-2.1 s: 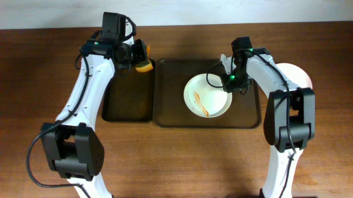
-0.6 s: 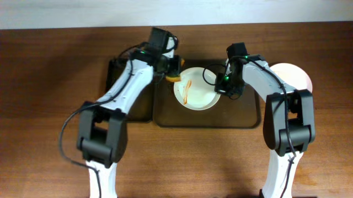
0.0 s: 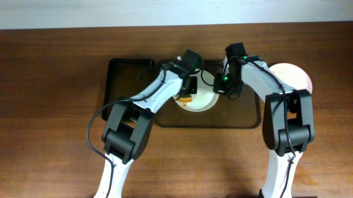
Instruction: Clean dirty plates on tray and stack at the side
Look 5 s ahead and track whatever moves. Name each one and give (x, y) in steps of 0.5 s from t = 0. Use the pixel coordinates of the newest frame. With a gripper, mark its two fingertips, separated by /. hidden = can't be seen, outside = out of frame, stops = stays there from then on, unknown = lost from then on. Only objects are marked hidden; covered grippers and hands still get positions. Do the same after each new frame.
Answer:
yellow-green sponge: (186, 91) (184, 91) (181, 94) (184, 92) (191, 88) (186, 95) (187, 87) (176, 71) (155, 54) (148, 49) (148, 50)
white plate: (196, 90) (196, 90) (196, 90) (196, 89) (196, 90) (196, 90) (195, 90) (195, 91) (197, 94) (219, 88) (223, 79)
robot's left gripper: (186, 90)/(186, 90) (181, 84)/(181, 84) (188, 90)/(188, 90) (180, 95)/(180, 95) (186, 86)/(186, 86) (180, 94)/(180, 94) (196, 85)/(196, 85) (178, 80)/(178, 80) (151, 46)/(151, 46) stops
robot's right gripper: (216, 93)/(216, 93) (215, 92)/(215, 92) (215, 92)/(215, 92) (215, 92)/(215, 92) (215, 92)/(215, 92) (215, 92)/(215, 92) (215, 92)/(215, 92) (215, 92)/(215, 92) (214, 90)/(214, 90) (250, 80)/(250, 80) (244, 73)/(244, 73)

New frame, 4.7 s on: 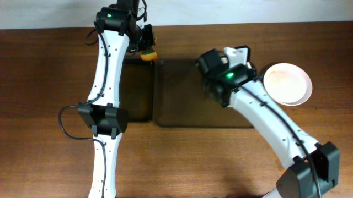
yellow-green sponge: (148, 49) (148, 51) (151, 52) (157, 57) (178, 76) (182, 76) (185, 76) (181, 69) (153, 49) (155, 47) (155, 47)
white plate: (231, 84) (220, 76) (212, 87) (206, 93) (205, 84) (205, 83) (205, 83) (205, 83) (199, 90) (225, 69) (232, 64)
robot's left gripper: (151, 46)/(151, 46) (151, 47)/(151, 47) (151, 47)/(151, 47) (156, 54)/(156, 54) (189, 76)/(189, 76) (195, 74)/(195, 74) (192, 97)/(192, 97) (182, 67)/(182, 67) (155, 44)/(155, 44) stops
robot's right gripper: (250, 76)/(250, 76) (239, 79)/(239, 79) (216, 88)/(231, 88) (223, 92)/(223, 92) (225, 94)/(226, 94) (226, 94)/(226, 94) (224, 94)/(224, 94) (225, 93)/(225, 93) (220, 92)/(220, 92) (255, 71)/(255, 71) (256, 65)/(256, 65)

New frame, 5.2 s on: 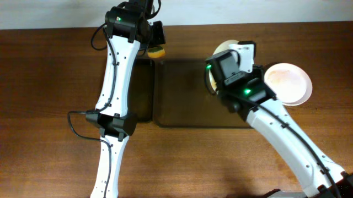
yellow-green sponge: (156, 47) (156, 47) (145, 60) (132, 89) stops
white plate: (229, 65) (290, 76) (285, 82) stops
robot's left gripper: (157, 42)/(157, 42) (157, 41)/(157, 41) (139, 51)/(139, 51) (128, 87)/(144, 85) (116, 45)/(144, 40) (116, 46)/(144, 40) (116, 46)/(144, 40) (116, 46)/(144, 40) (115, 46)/(144, 40) (85, 76)/(117, 73) (83, 125)/(115, 123)
robot's right gripper: (252, 68)/(252, 68) (313, 86)/(313, 86) (286, 69)/(300, 77) (254, 69)/(270, 75) (268, 61)/(290, 64) (281, 73)/(318, 73) (245, 117)/(274, 110) (237, 127)/(264, 118) stops

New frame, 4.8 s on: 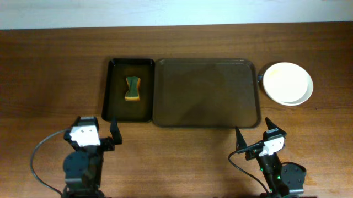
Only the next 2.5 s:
robot's left gripper: (81, 119)/(113, 115) (86, 128)/(117, 127) stops

